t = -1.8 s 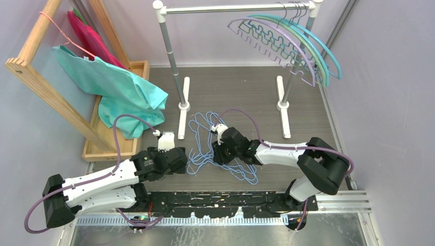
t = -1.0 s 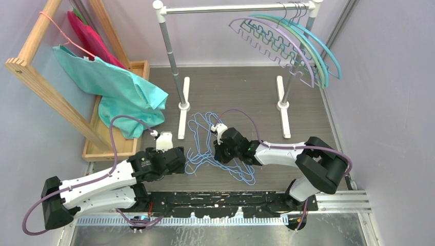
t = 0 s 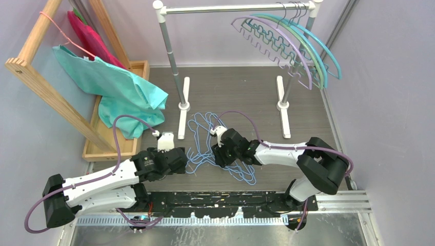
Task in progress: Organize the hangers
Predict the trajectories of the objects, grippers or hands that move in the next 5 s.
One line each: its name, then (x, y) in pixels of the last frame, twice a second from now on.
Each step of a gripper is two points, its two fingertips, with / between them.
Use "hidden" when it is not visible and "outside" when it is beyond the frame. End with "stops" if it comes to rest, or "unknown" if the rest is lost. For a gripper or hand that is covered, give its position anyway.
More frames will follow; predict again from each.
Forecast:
blue wire hanger: (220, 150) (221, 149) (216, 146) (214, 143) (213, 142) (212, 141) (207, 138) (208, 103) (187, 64) (175, 52) (179, 44)
robot's right gripper: (216, 163)/(222, 157) (219, 159)/(219, 159) (210, 146)/(213, 145) (205, 150)/(211, 147) (199, 163)/(205, 158) (197, 159)/(203, 154) (202, 151)/(202, 151) (206, 113)/(206, 113) (180, 68)/(180, 67) (169, 57)/(169, 57) (172, 47)/(173, 47)

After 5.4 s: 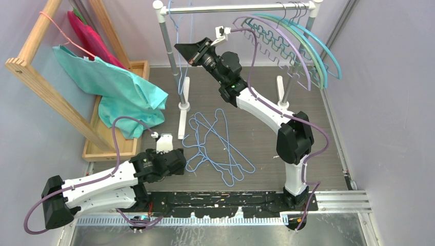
blue wire hanger: (183, 42) (177, 51) (180, 53) (180, 52) (183, 53) (179, 53) (181, 54) (175, 54) (175, 52) (178, 54) (174, 53)
blue wire hanger: (216, 147) (216, 147) (216, 147) (216, 147) (215, 147) (215, 146) (215, 142) (222, 125) (224, 129) (204, 87) (191, 63)
blue wire hanger: (219, 149) (219, 149) (219, 149) (219, 149) (219, 149) (219, 149) (220, 147) (218, 139) (219, 145) stops
robot's right gripper: (175, 46)/(175, 46) (178, 68)/(190, 69) (197, 118)/(213, 112) (210, 150)/(218, 145) (206, 156)/(213, 152) (201, 156)/(207, 153) (206, 152)/(206, 151) (214, 136)/(214, 136) (217, 141)/(218, 141) (204, 96)/(205, 96) (183, 68)/(184, 68)

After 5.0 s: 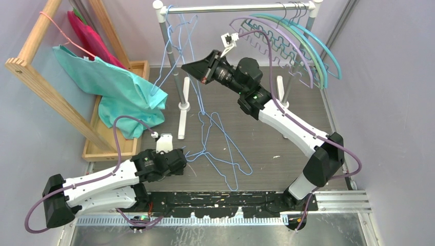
blue wire hanger: (173, 53) (177, 53) (179, 54) (180, 54) (182, 54) (184, 53) (180, 53) (176, 54) stops
blue wire hanger: (190, 61) (188, 41) (192, 43) (196, 48) (198, 51) (200, 54) (200, 54) (197, 53) (194, 54) stops
blue wire hanger: (221, 147) (221, 147) (221, 147) (221, 147) (221, 147) (221, 147) (224, 147) (228, 146) (226, 135) (217, 105) (210, 59)
robot's right gripper: (183, 66)/(183, 66) (179, 41)/(180, 41) (190, 37)/(192, 38) (197, 73)/(208, 74) (208, 148)/(221, 142) (215, 158)/(225, 151) (218, 159)/(221, 157) (221, 160)/(222, 160) (219, 148)/(219, 147) (213, 107)/(213, 107) (201, 59)/(201, 59)

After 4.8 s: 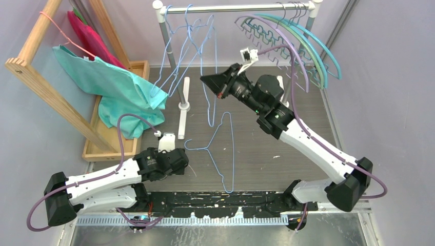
blue wire hanger: (207, 69) (214, 42) (210, 46) (206, 49) (203, 52) stops
blue wire hanger: (221, 151) (221, 151) (221, 151) (221, 151) (221, 151) (221, 151) (219, 151) (232, 141) (231, 124) (228, 105) (228, 70)
robot's right gripper: (202, 76)/(203, 76) (206, 41)/(206, 41) (202, 60)/(207, 60) (205, 107)/(218, 102) (210, 161)/(222, 152) (211, 162)/(218, 157) (211, 158)/(211, 158) (226, 148)/(226, 148) (231, 133)/(231, 133) (226, 112)/(226, 112) (225, 69)/(225, 70)

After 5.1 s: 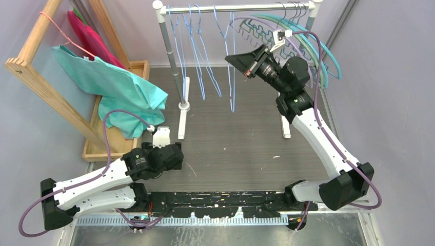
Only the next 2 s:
blue wire hanger: (228, 58) (221, 51) (223, 53) (216, 52) (221, 53)
robot's right gripper: (226, 58)/(226, 58) (218, 49)/(218, 49) (220, 51)/(221, 53) (224, 80)/(237, 84) (237, 125)/(255, 123)

